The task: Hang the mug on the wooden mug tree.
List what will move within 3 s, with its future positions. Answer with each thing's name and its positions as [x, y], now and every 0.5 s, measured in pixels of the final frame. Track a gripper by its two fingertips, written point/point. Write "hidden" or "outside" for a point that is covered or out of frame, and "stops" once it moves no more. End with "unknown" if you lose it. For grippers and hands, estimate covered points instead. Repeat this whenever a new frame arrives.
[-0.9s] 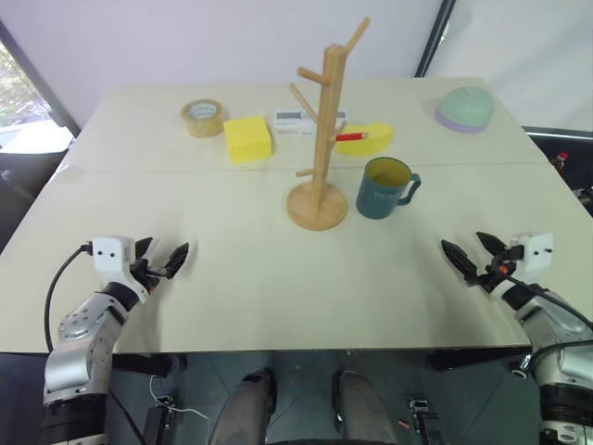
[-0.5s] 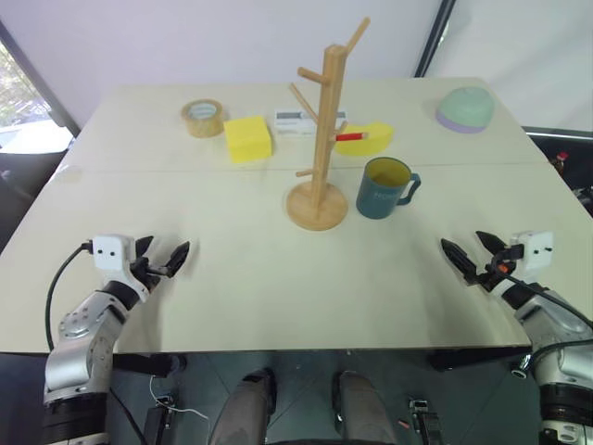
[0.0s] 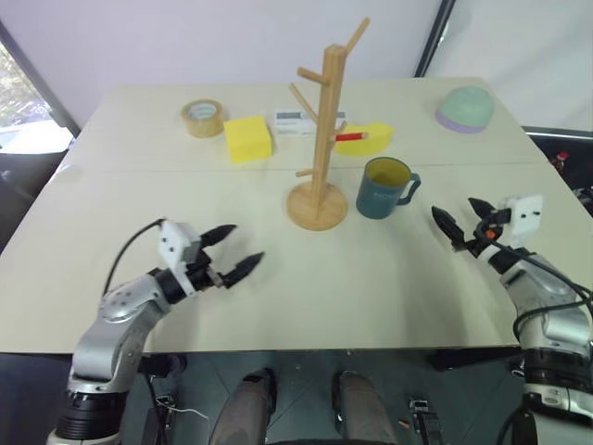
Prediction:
teal mug with yellow interior: [385, 188] [385, 188] [390, 190] [391, 191] [377, 177] [360, 171] [349, 167]
left gripper: [236, 225]/[264, 252] [285, 232]/[309, 270] [281, 225]/[305, 262] [269, 216]/[295, 251] [253, 201]/[278, 234] [251, 194]/[277, 229] [251, 190]/[278, 225]
right gripper: [432, 206]/[468, 198] [409, 196]/[443, 188] [408, 190]/[424, 186] [406, 182]/[413, 177] [388, 150]/[391, 141] [369, 142]/[372, 134] [356, 138]/[359, 131]

